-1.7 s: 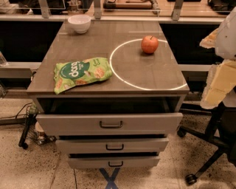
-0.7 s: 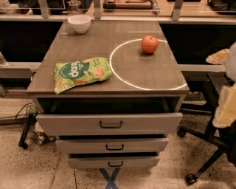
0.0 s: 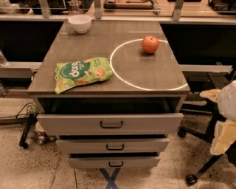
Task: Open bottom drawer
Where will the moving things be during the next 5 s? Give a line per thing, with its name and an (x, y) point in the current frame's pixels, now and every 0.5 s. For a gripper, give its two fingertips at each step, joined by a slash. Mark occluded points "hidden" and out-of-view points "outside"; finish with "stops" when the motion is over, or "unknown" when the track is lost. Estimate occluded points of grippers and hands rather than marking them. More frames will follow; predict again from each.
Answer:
white robot gripper with yellow fingers: (200, 94)/(213, 152) (197, 104)/(209, 159) (191, 115)/(203, 166) (185, 127)/(196, 175) (178, 138)/(189, 184) (178, 140)/(188, 185) (178, 145)/(185, 188) (175, 149)/(180, 188) (173, 150)/(177, 188) (170, 152)/(173, 188) (168, 153)/(170, 188)

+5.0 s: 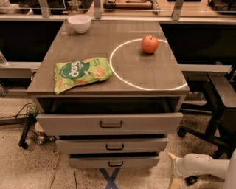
gray drawer with black handle: (114, 160) (114, 160) (114, 160) (114, 160) (114, 160) (114, 160) (114, 162) (114, 166) (114, 169) (114, 172) (114, 174)
white robot gripper with yellow fingers: (168, 153)/(170, 188) (163, 155)/(166, 188) (160, 156)/(162, 188) (156, 156)/(157, 188) (153, 154)/(154, 187) (150, 153)/(151, 183) (151, 158)/(151, 177) (152, 167)/(152, 175) (152, 173)/(153, 181) (153, 180)/(154, 187) (154, 185)/(155, 188)

